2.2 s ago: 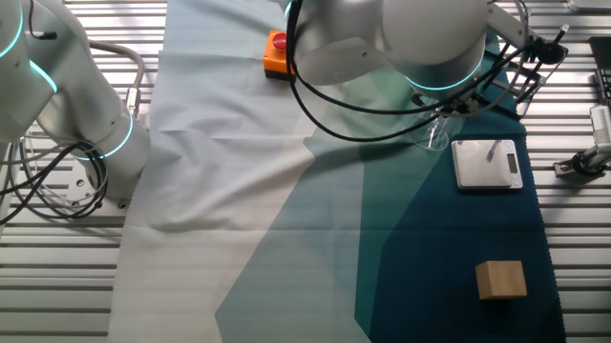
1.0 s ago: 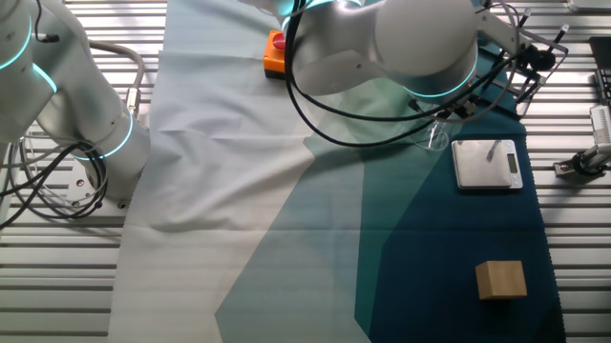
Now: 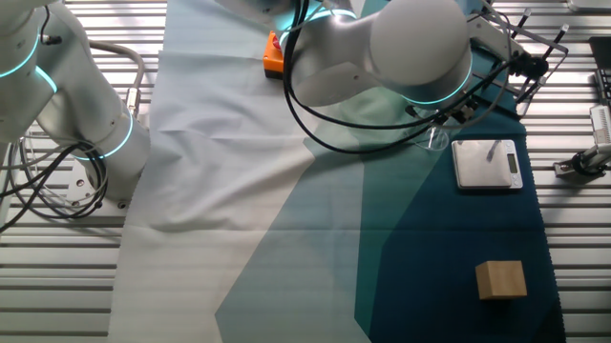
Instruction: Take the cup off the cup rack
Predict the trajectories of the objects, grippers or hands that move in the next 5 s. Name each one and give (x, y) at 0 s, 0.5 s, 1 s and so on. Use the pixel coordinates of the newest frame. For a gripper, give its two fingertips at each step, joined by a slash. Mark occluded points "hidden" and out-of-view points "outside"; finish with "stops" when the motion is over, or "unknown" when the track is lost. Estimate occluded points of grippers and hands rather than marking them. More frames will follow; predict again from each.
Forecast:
clear glass cup: (429, 131) (429, 131) (429, 131) (428, 131) (428, 129) (428, 124) (428, 120) (425, 120) (421, 121) (417, 123) (412, 125)
gripper: (439, 99)/(455, 111) (439, 99)/(454, 111) (443, 103)/(450, 109) (444, 104)/(450, 108) (445, 101)/(451, 105) (446, 95)/(453, 99) (448, 90)/(454, 95) (447, 88)/(453, 93) (441, 96)/(447, 101) (437, 100)/(444, 105) (428, 104)/(435, 109)

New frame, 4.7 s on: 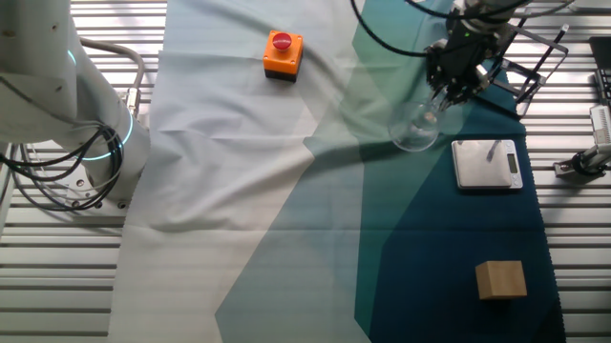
clear glass cup: (415, 124) (410, 127) (403, 132) (396, 139) (395, 143) stops
gripper: (436, 101)/(443, 106) (427, 104)/(434, 109) (419, 111)/(425, 115) (413, 116)/(420, 120) (413, 121)/(419, 126) (410, 125)/(417, 129) (412, 125)/(419, 130) (413, 125)/(419, 130) (412, 124)/(418, 128) (413, 124)/(419, 128) (414, 130)/(420, 135)

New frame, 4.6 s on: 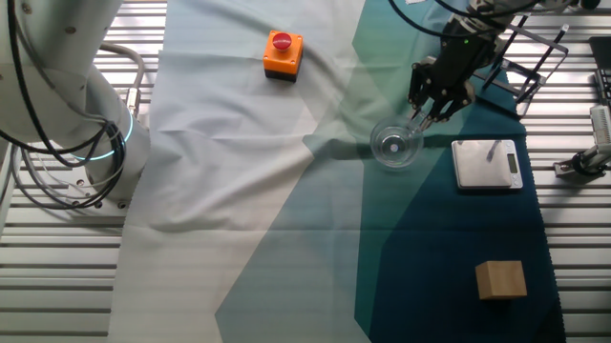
gripper: (412, 124)/(419, 128) (414, 130)/(420, 135) (414, 133)/(420, 138) (413, 135)/(420, 140) (413, 136)/(420, 140) (414, 136)/(421, 140) (415, 134)/(422, 139) (410, 137)/(417, 141) stops

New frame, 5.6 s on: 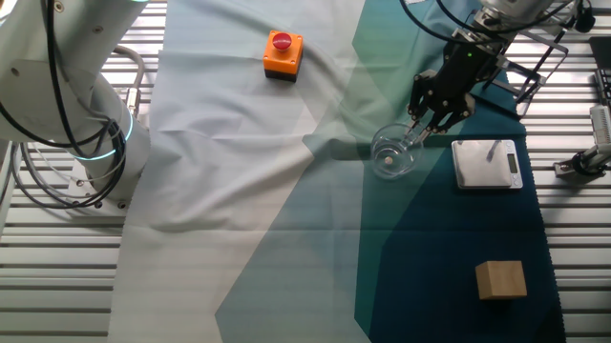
gripper: (411, 136)/(417, 141) (412, 136)/(418, 140) (412, 134)/(420, 140) (414, 130)/(423, 137) (415, 120)/(431, 133) (419, 113)/(434, 127) (425, 102)/(440, 115) (434, 78)/(449, 92) (412, 58)/(425, 72) (388, 49)/(399, 66) (386, 48)/(396, 66)

